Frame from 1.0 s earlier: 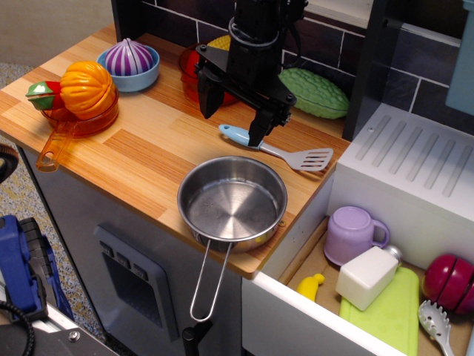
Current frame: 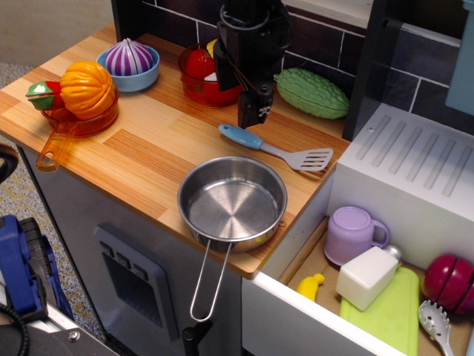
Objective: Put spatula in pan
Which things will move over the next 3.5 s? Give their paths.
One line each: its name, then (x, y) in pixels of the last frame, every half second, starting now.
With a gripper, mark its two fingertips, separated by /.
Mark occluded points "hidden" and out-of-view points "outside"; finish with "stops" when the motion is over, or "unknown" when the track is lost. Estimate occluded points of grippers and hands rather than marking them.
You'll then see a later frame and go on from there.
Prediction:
grey spatula with blue handle: (279, 150) (279, 150) (279, 150) (279, 137) (266, 134) (250, 106) (248, 128) (227, 142)
black robot gripper: (224, 89)/(244, 127) (226, 106)/(238, 143) (233, 119)/(238, 155) (235, 130)/(238, 147) (225, 132)/(227, 144) (208, 97)/(209, 109) (207, 119)/(207, 131) (186, 133)/(186, 145)

